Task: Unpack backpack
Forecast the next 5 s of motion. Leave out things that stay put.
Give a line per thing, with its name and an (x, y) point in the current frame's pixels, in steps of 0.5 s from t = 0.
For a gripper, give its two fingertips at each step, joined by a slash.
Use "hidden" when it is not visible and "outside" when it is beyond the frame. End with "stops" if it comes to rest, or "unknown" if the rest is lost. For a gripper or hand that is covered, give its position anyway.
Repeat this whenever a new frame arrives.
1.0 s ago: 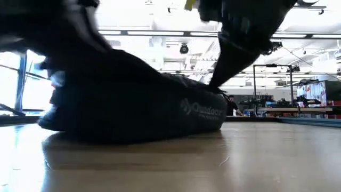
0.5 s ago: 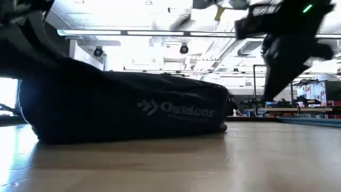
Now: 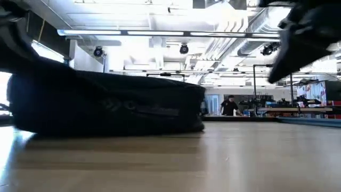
black backpack: (106, 103) (57, 104) (42, 104) (34, 103) (35, 97) (28, 102) (27, 102) (32, 104) stops
right gripper: (268, 81)/(271, 83) (184, 93)/(186, 94) (137, 90)/(140, 92) (109, 86)/(112, 89) (77, 55)/(81, 59) (80, 68)/(84, 74) (79, 30)/(86, 45) (84, 67)/(99, 80) (91, 70)/(97, 79) outside outside

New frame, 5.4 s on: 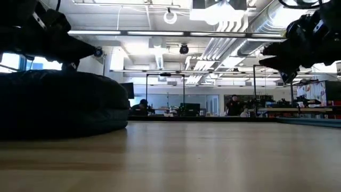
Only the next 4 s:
left gripper: (97, 49)/(96, 52) (93, 42)/(92, 45) (90, 34)/(89, 37) (86, 27)/(85, 30) (87, 33)/(86, 36) (87, 39)/(86, 42) stops
right gripper: (261, 53)/(259, 62) (266, 46)/(262, 57) (271, 40)/(265, 51) (277, 34)/(268, 45) (273, 37)/(268, 45) (269, 41)/(268, 45) stops

